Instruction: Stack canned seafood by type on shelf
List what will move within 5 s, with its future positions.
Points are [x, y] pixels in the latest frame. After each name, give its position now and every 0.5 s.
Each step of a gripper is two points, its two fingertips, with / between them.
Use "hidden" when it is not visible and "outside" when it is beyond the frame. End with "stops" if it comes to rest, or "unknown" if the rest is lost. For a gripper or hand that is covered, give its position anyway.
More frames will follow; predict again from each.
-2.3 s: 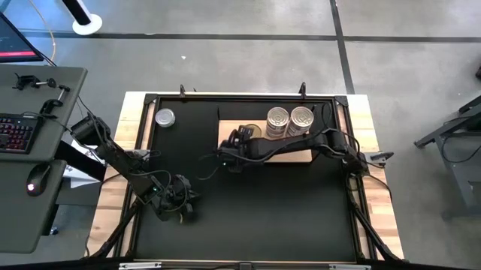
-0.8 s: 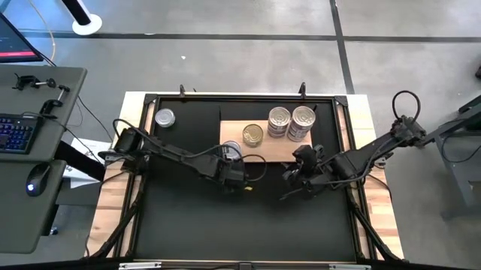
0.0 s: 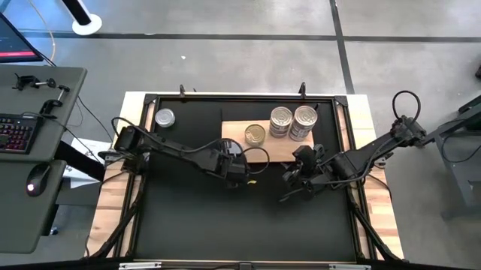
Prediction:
short silver can: [232, 151] [234, 151] hidden hidden hidden hidden hidden [236, 140] stops
left gripper: [236, 159]/[234, 162] [234, 160]/[233, 164] [236, 155]/[234, 158] [236, 151]/[235, 154] [235, 149]/[234, 151] [234, 148]/[233, 150] [232, 146]/[231, 148] [214, 134]/[215, 142] [184, 119]/[188, 134] [172, 114]/[178, 131] [165, 111]/[173, 128]

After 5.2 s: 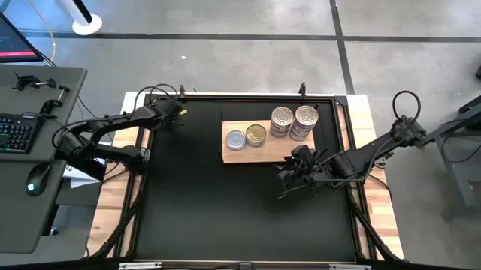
short silver can: hidden hidden [198, 158] [214, 178] [230, 197] [240, 208] [240, 209] [239, 211] [238, 213] [235, 211] [228, 206]
left gripper: [162, 110]/[171, 127] [182, 130]/[183, 148] [200, 149]/[196, 168] [217, 169]/[211, 187] [234, 188]/[226, 206] [244, 200]/[234, 218] [244, 200]/[234, 218] [244, 202]/[234, 220] [243, 204]/[233, 222] [240, 202]/[230, 220] [233, 198]/[224, 215]
right gripper: [274, 166]/[283, 187] [273, 165]/[283, 187] [271, 167]/[282, 189] [264, 178]/[275, 199] [257, 189]/[267, 208] [250, 196]/[259, 214] [242, 197]/[252, 216] [241, 199]/[250, 218] [241, 201]/[249, 220] [234, 200]/[243, 219] [226, 196]/[235, 216]

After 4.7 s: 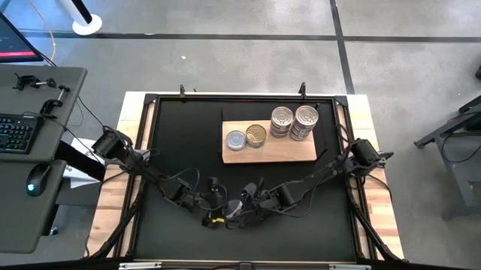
short silver can: [233, 209] [225, 203] [224, 202] [225, 202] [224, 205] [223, 206] [221, 206] [231, 195] [237, 146] [235, 137] [234, 137]
left gripper: [238, 201]/[228, 218] [231, 196]/[222, 212] [230, 195]/[221, 212] [225, 191]/[212, 214] [201, 210]/[196, 219] [192, 224]/[191, 226] [192, 225]/[190, 227] [193, 194]/[191, 197] [200, 197]/[198, 199] stops
right gripper: [230, 199]/[239, 218] [223, 194]/[232, 214] [222, 194]/[229, 212] [222, 195]/[229, 211] [221, 197]/[229, 212] [220, 198]/[229, 213] [218, 199]/[227, 214] [228, 187]/[233, 203] [236, 138]/[237, 156] [234, 128]/[235, 147] [233, 128]/[234, 147]

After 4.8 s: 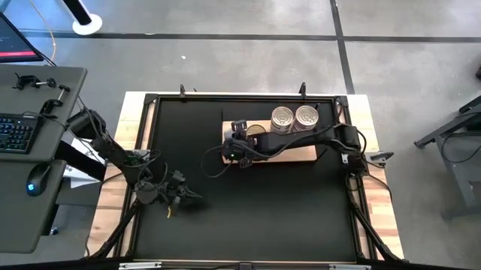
wooden shelf: [269, 142] [269, 142] [269, 142] [269, 142] [269, 142] [269, 142] [269, 142] [264, 139] [258, 136] [253, 133] [248, 131]
short silver can: hidden hidden hidden hidden [236, 140] [236, 140] [236, 140] [231, 138] [226, 134] [220, 131] [215, 129]
short silver can: [233, 137] [234, 137] [235, 137] [235, 137] [235, 137] [235, 137] [235, 137] [231, 134] [225, 130] [219, 127] [214, 124]
gold can: [256, 136] [256, 136] [256, 136] [256, 136] [256, 136] [256, 136] [256, 136] [251, 133] [245, 130] [240, 127] [235, 125]
tall labelled can: [281, 122] [281, 122] [281, 122] [281, 122] [281, 122] [281, 122] [281, 122] [276, 120] [270, 117] [265, 114] [260, 113]
tall labelled can: [304, 123] [304, 123] [304, 123] [304, 123] [304, 123] [304, 123] [304, 123] [299, 121] [293, 118] [286, 116] [282, 115]
left gripper: [203, 197]/[201, 198] [202, 197]/[201, 198] [202, 197]/[201, 199] [204, 185]/[202, 187] [205, 173]/[204, 175] [199, 167]/[199, 168] stops
right gripper: [232, 128]/[234, 147] [234, 127]/[235, 147] [234, 124]/[236, 150] [251, 155]/[255, 176] [268, 185]/[275, 202] [268, 194]/[272, 201] [299, 194]/[301, 197] [301, 182]/[303, 185] [294, 167]/[295, 170] [287, 152]/[288, 155] [281, 174]/[282, 176]

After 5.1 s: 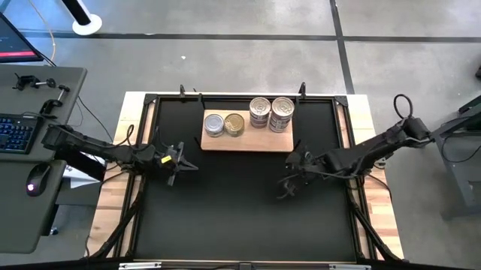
left gripper: [198, 168]/[198, 170] [198, 164]/[197, 165] [198, 161]/[197, 162] [198, 159]/[197, 160] [196, 157]/[196, 158] [191, 148]/[190, 150] stops
right gripper: [280, 179]/[282, 181] [275, 176]/[276, 178] [271, 176]/[272, 178] [269, 177]/[269, 178] [270, 178]/[271, 179] [274, 173]/[275, 175] [282, 169]/[283, 171] [290, 166]/[291, 167] [295, 168]/[295, 170] [300, 163]/[301, 165] [303, 160]/[303, 162]

